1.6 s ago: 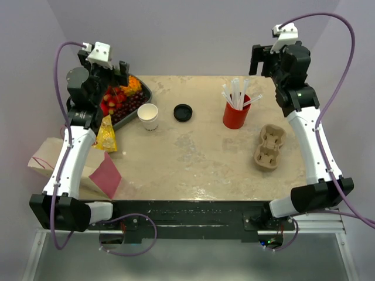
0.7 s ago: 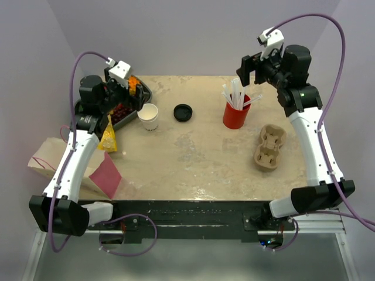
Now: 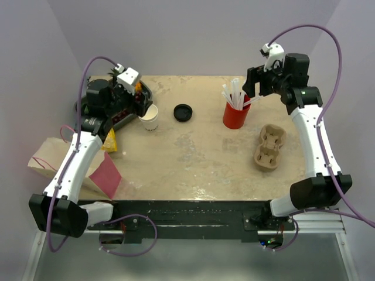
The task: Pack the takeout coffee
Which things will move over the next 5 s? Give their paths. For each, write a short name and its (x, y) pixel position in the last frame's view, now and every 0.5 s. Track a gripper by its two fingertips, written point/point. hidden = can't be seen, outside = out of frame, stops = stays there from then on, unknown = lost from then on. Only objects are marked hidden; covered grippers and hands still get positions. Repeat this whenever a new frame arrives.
white paper cup: (148, 116) (148, 116) (148, 116) (148, 116) (148, 116) (148, 116) (145, 115) (141, 112) stops
white paper cup: (149, 118) (149, 118) (149, 118) (149, 118) (149, 118) (148, 118) (146, 117) (142, 115) stops
robot's left gripper: (135, 91)/(152, 101) (146, 103)/(154, 111) (149, 111)/(154, 116) (152, 115)/(156, 118) (154, 116)/(156, 117) (155, 116)/(155, 116) (149, 110)/(149, 110) (148, 114)/(148, 114) (148, 109)/(148, 109) stops
robot's right gripper: (244, 87)/(261, 81) (241, 92)/(258, 86) (240, 94)/(257, 88) (240, 95)/(257, 89) (240, 97)/(256, 90) (240, 97)/(256, 91) (239, 97)/(256, 91) (239, 96)/(256, 90) (238, 99)/(255, 93) stops

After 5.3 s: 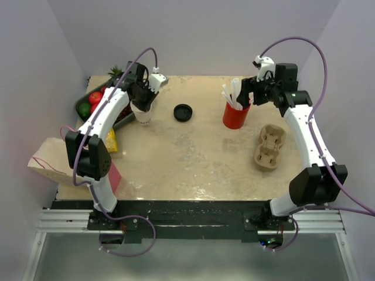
white paper cup: (142, 111) (141, 121) (139, 114) (138, 113) (137, 112) (137, 114) (138, 118) (138, 117) (136, 112) (140, 103) (169, 134)
white paper cup: (143, 114) (142, 124) (140, 116) (139, 115) (138, 115) (138, 116) (140, 120) stops
robot's left gripper: (149, 109)/(149, 109) (145, 115)/(145, 115) (146, 109)/(146, 109) (142, 111)/(142, 111) (140, 115)/(140, 115) (141, 111)/(141, 111) (143, 113)/(143, 113) (143, 113)/(143, 113) (143, 113)/(143, 113) (139, 90)/(139, 90) (177, 139)/(177, 139)
robot's right gripper: (237, 99)/(254, 94) (237, 100)/(254, 94) (236, 100)/(252, 94) (191, 104)/(204, 96) (162, 112)/(173, 115) (147, 110)/(156, 114) (146, 110)/(155, 114) (145, 113)/(155, 118) (146, 118)/(157, 123) (150, 101)/(161, 103) (209, 45)/(226, 41)

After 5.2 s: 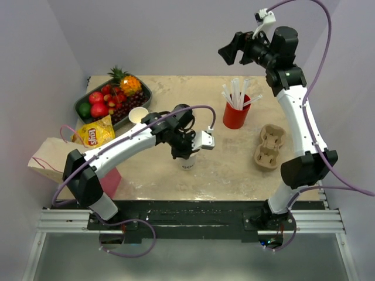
white paper cup: (187, 157) (188, 152) (189, 149) stops
robot's left gripper: (188, 157)/(188, 157) (190, 156)/(190, 156) (191, 152)/(191, 157) (198, 119)/(200, 139) (163, 91)/(170, 108) (171, 106)/(171, 113) (182, 116)/(181, 120) (182, 117)/(181, 122) (182, 116)/(182, 120) stops
robot's right gripper: (219, 51)/(237, 46) (218, 67)/(235, 62) (217, 68)/(235, 63) (219, 67)/(237, 63) (220, 71)/(238, 65) (231, 83)/(250, 74) (235, 94)/(254, 86) (238, 93)/(257, 86) stops

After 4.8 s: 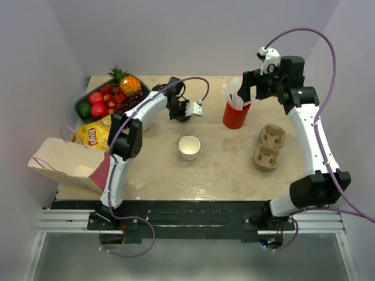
robot's left gripper: (182, 118)/(182, 119) (181, 119)/(181, 122) (181, 93)/(185, 102) (173, 103)/(178, 106) (175, 105)/(178, 107) (175, 107)/(177, 108) (175, 108)/(176, 108) (175, 106)/(175, 106) (173, 97)/(173, 97) (172, 98)/(174, 100) (172, 105)/(174, 106)

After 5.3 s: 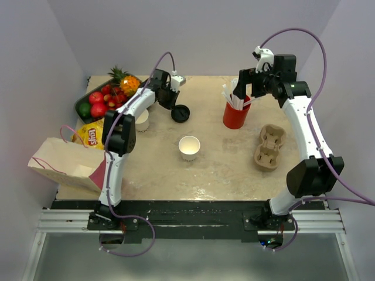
black plastic lid: (180, 114) (180, 114) (180, 113) (180, 110) (178, 109) (180, 112) (180, 112) (180, 110) (180, 110) (180, 109) (180, 105)
robot's left gripper: (172, 107)/(174, 108) (174, 109)/(174, 109) (173, 107)/(174, 107) (176, 101)/(176, 101) (173, 102)/(173, 102) (174, 106)/(174, 106) (176, 103)/(176, 103) (176, 103)/(176, 103) (176, 103)/(176, 103) (176, 102)/(176, 102) (169, 93)/(175, 96)
robot's right gripper: (234, 92)/(252, 87) (234, 92)/(252, 87) (234, 92)/(252, 88) (234, 92)/(252, 88) (233, 93)/(251, 88) (198, 115)/(197, 99) (195, 119)/(189, 109) (188, 116)/(184, 112) (189, 119)/(186, 116) (186, 117)/(186, 116) (184, 114)/(184, 114)

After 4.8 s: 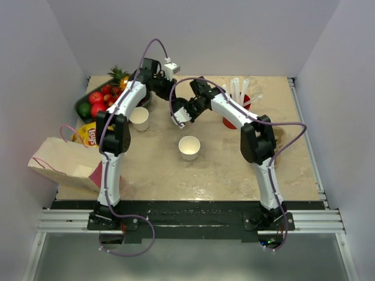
black plastic lid: (180, 106) (180, 102) (181, 91) (183, 112) (187, 118) (190, 119) (192, 117) (190, 117) (191, 124) (188, 129) (188, 140)
robot's left gripper: (171, 95)/(176, 98) (157, 88)/(164, 92) (156, 83)/(161, 95) (177, 105)/(177, 118) (183, 111)/(182, 120) (185, 115)/(184, 119) (184, 116)/(183, 119) (186, 122)/(186, 125) (188, 127)/(189, 128) (185, 132)/(186, 132) (183, 141)/(183, 141)
robot's right gripper: (185, 114)/(184, 114) (184, 110)/(184, 110) (186, 101)/(186, 100) (190, 118)/(190, 118) (192, 123)/(192, 123) (193, 124)/(193, 124) (193, 118)/(193, 109) (205, 96)/(210, 87) (201, 112)/(206, 105) (197, 122)/(203, 116) (198, 128)/(203, 123)

